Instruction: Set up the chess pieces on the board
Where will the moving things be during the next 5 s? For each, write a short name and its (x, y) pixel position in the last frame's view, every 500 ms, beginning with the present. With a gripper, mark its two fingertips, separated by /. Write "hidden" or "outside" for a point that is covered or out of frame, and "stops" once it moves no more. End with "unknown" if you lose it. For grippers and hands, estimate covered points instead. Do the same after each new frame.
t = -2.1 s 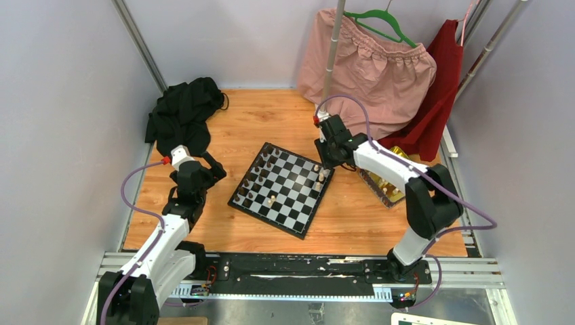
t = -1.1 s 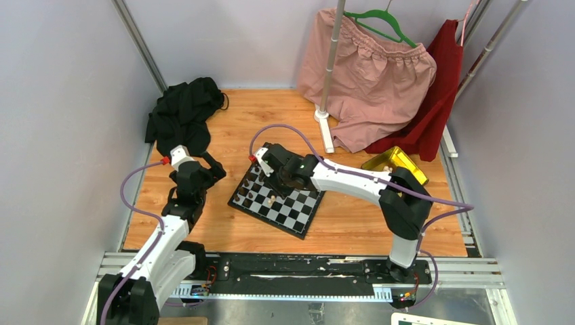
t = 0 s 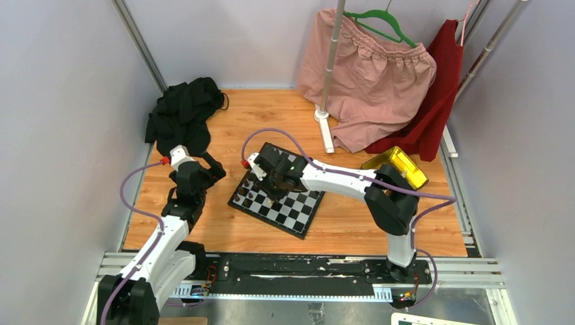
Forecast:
robot's right gripper: (271, 199)/(275, 194) (271, 200)/(274, 196) (273, 197)/(273, 197) (292, 179)/(292, 179) (309, 172)/(309, 172) (313, 171)/(313, 171) (313, 172)/(314, 172) (310, 173)/(315, 171) (298, 172)/(303, 168) (274, 203)/(277, 197) (267, 204)/(271, 198)

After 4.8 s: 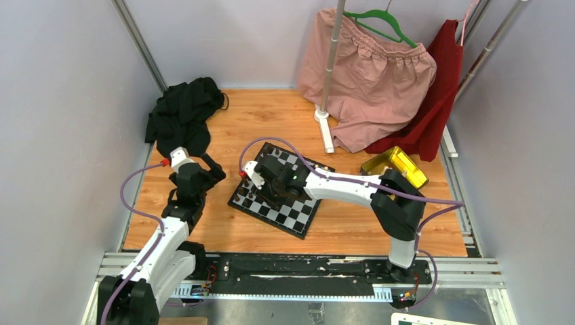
robot's right gripper: (268, 205)/(272, 198) (267, 205)/(270, 199) (268, 204)/(269, 202) (274, 195)/(274, 195) (301, 176)/(301, 176) (309, 177)/(309, 177) (310, 179)/(310, 179) (308, 181)/(311, 179) (308, 178)/(312, 175) (344, 151)/(350, 150) (381, 164)/(387, 165)

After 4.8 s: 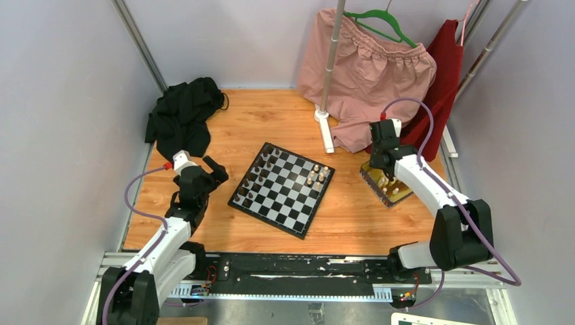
robot's right gripper: (377, 162)/(383, 163) (388, 170)/(394, 171) (387, 170)/(393, 171) (387, 170)/(390, 171) (389, 172)/(389, 172) (391, 168)/(391, 168) (361, 161)/(361, 161) (329, 181)/(329, 181) (317, 186)/(317, 186) (313, 187)/(313, 187) (312, 187)/(312, 187)

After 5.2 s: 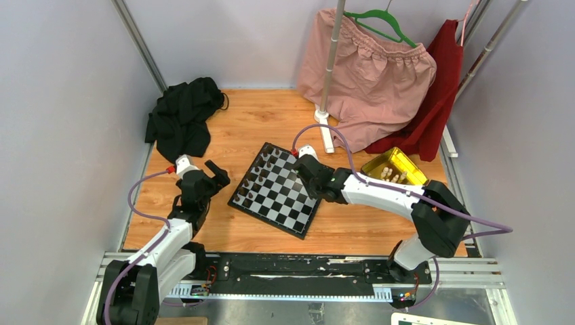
robot's right gripper: (313, 187)/(314, 187) (310, 189)/(318, 185) (316, 180)/(324, 177) (371, 160)/(380, 161) (383, 167)/(391, 169) (383, 169)/(391, 172) (386, 170)/(389, 171) (384, 164)/(387, 165) (365, 163)/(368, 163) (325, 193)/(328, 191) (315, 197)/(317, 196)

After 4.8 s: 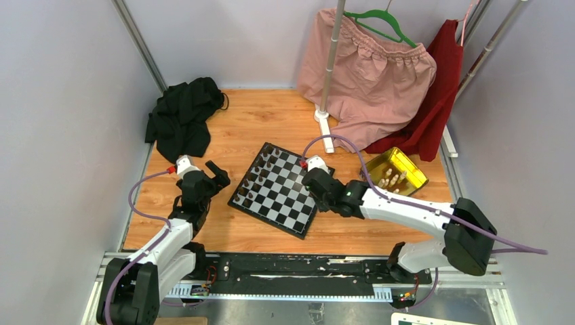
robot's right gripper: (320, 199)/(322, 198) (311, 196)/(313, 194) (309, 197)/(312, 196) (309, 198)/(312, 196) (307, 199)/(314, 195) (308, 193)/(315, 189) (373, 158)/(381, 159) (388, 165)/(394, 167) (387, 167)/(393, 170) (389, 169)/(389, 169) (389, 164)/(389, 164)

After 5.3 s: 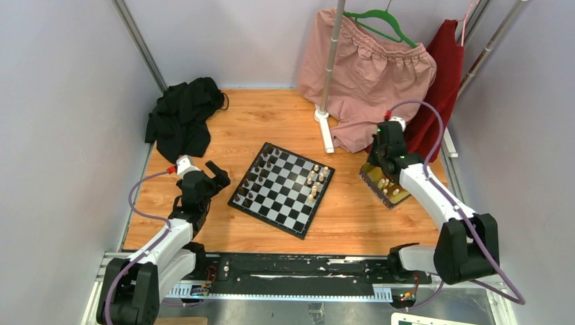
robot's right gripper: (372, 156)/(372, 156) (322, 162)/(322, 162) (300, 179)/(300, 179) (301, 183)/(301, 183) (305, 183)/(305, 183) (306, 185)/(306, 185) (305, 186)/(307, 185) (305, 185)/(309, 182) (339, 151)/(345, 150) (396, 168)/(401, 170) (399, 172)/(403, 175)

